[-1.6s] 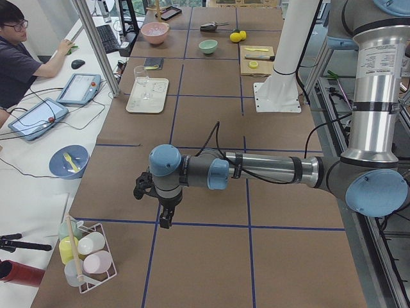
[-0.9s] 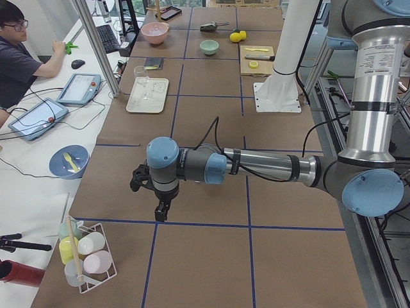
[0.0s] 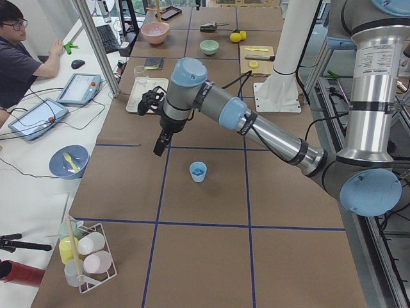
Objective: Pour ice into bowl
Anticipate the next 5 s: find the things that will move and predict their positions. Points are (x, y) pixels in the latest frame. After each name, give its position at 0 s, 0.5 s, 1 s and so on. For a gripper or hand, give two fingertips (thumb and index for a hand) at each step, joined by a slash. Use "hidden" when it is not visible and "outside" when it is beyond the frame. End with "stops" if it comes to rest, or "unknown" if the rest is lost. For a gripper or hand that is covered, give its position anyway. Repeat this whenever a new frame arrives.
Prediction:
green bowl: (209, 47) (209, 47) (209, 47) (209, 47) (211, 47) (212, 47) (208, 49) (205, 53) (206, 71) (207, 87) (208, 102)
hand on the right: (61, 45)/(60, 38) (51, 45)/(49, 38) (41, 46)/(37, 38) (33, 47)/(28, 38) (36, 53)/(33, 48) (40, 58)/(38, 56) (40, 59)/(38, 57) (41, 59)/(39, 57) (43, 57)/(40, 54) (43, 54)/(41, 50) (44, 51)/(42, 47)
robot's left gripper: (159, 154)/(169, 136) (175, 144)/(183, 127) (188, 150)/(194, 132) (189, 150)/(195, 132) (188, 149)/(195, 132) (190, 148)/(196, 131) (198, 149)/(201, 132) (203, 161)/(204, 144) (207, 176)/(207, 160) (206, 180)/(206, 164) (203, 182)/(202, 166)
robot's right gripper: (199, 11)/(200, 7) (204, 29)/(206, 25) (209, 41)/(211, 37) (212, 46)/(213, 41) (213, 46)/(214, 43) (215, 43)/(215, 43) (214, 40)/(214, 40) (209, 51)/(209, 51) (213, 66)/(213, 66) (210, 84)/(210, 83) (212, 97)/(212, 97)

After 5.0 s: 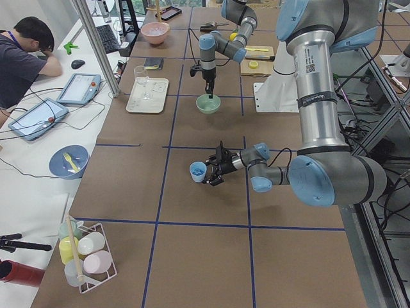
light blue cup: (198, 172) (198, 172) (198, 172) (193, 168) (187, 163) (181, 156) (176, 137) (181, 117) (190, 111) (198, 109) (203, 108)
green bowl: (208, 103) (209, 108) (209, 113) stops
ice cubes: (198, 171) (198, 171) (198, 171) (193, 167) (187, 161) (181, 157) hidden hidden hidden hidden hidden
robot's left gripper: (202, 182)/(202, 167) (201, 182)/(201, 167) (201, 183)/(201, 168) (198, 183)/(197, 168) (187, 177)/(187, 163) (175, 163)/(176, 153) (169, 143)/(171, 134) (174, 123)/(177, 115) (187, 115)/(190, 110) (194, 111)/(197, 110) (197, 105)/(199, 111)
robot's right gripper: (212, 98)/(212, 98) (215, 106)/(215, 106) (213, 108)/(214, 108) (210, 109)/(212, 103) (206, 105)/(209, 97) (199, 85)/(203, 78) (199, 71)/(203, 65) (200, 69)/(204, 63) (202, 67)/(205, 61) stops

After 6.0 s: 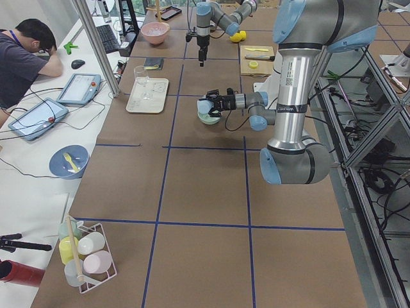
light blue cup: (204, 106) (205, 104) (205, 102) (205, 105) (206, 110) (202, 128) (199, 145) (198, 155) (192, 160) (192, 163) (195, 166)
robot's left gripper: (198, 100)/(200, 111) (199, 100)/(200, 111) (199, 97)/(201, 108) (200, 93)/(204, 103) (199, 106)/(206, 112) (194, 126)/(201, 128) (191, 148)/(197, 145) (193, 162)/(198, 153) (186, 169)/(189, 158) (186, 170)/(188, 158) (190, 173)/(191, 161)
robot's right gripper: (203, 67)/(205, 61) (203, 66)/(205, 61) (203, 66)/(205, 61) (203, 67)/(206, 61) (203, 67)/(206, 61) (204, 68)/(208, 63) (206, 70)/(209, 65) (208, 73)/(211, 67) stops

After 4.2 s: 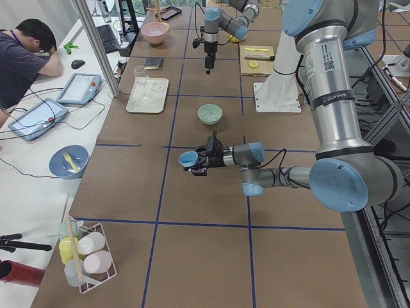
light blue cup: (190, 161) (193, 164) (196, 167) (196, 167) (197, 168) (197, 169) (198, 169) (199, 170) stops
green bowl: (209, 114) (209, 114) (209, 114) (209, 114) (209, 114) (209, 114) (209, 114) (209, 114) (209, 114) (209, 109) (207, 95)
ice cubes: (209, 117) (209, 117) (209, 117) (209, 117) (209, 117) (209, 117) (209, 117) (209, 117) (209, 117) (209, 111) (207, 97)
robot's left gripper: (184, 169)/(187, 157) (188, 171)/(189, 159) (190, 173)/(191, 162) (191, 173)/(192, 162) (191, 174)/(193, 163) (192, 174)/(193, 163) (193, 177)/(195, 161) (194, 177)/(196, 162) (194, 175)/(196, 159) (194, 169)/(197, 153) (183, 161)/(188, 147)
robot's right gripper: (209, 74)/(213, 69) (209, 75)/(213, 69) (210, 74)/(213, 69) (210, 75)/(213, 69) (211, 77)/(215, 71) (211, 84)/(215, 78) (207, 97)/(211, 90) (205, 107)/(209, 99) (209, 111)/(212, 103) (213, 112)/(216, 106) (214, 108)/(214, 107)

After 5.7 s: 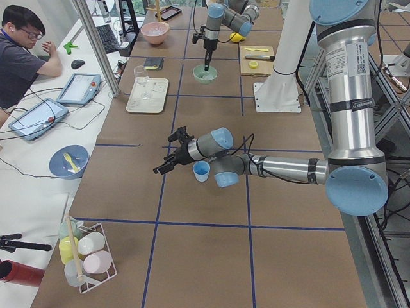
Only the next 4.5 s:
green bowl: (205, 74) (206, 60) (206, 46) (208, 41) stops
ice cubes: (205, 76) (206, 62) (206, 48) (208, 43) stops
hand on the right: (44, 49)/(43, 44) (44, 50)/(42, 44) (44, 50)/(42, 44) (43, 51)/(41, 45) (42, 54)/(40, 49) (49, 53)/(49, 49) (59, 51)/(61, 48) (70, 49)/(74, 46) stops
robot's left gripper: (155, 171)/(165, 161) (149, 185)/(163, 174) (155, 188)/(168, 174) (156, 188)/(169, 174) (158, 190)/(170, 176) (157, 197)/(170, 180) (171, 210)/(180, 190) (176, 215)/(183, 193) (177, 217)/(184, 195) (178, 218)/(186, 196)
robot's right gripper: (207, 71)/(207, 70) (200, 49)/(200, 49) (205, 39)/(205, 39) (211, 36)/(211, 36) (210, 29)/(210, 25) (209, 15)/(207, 10) (209, 9)/(208, 5) (209, 9)/(208, 4) stops

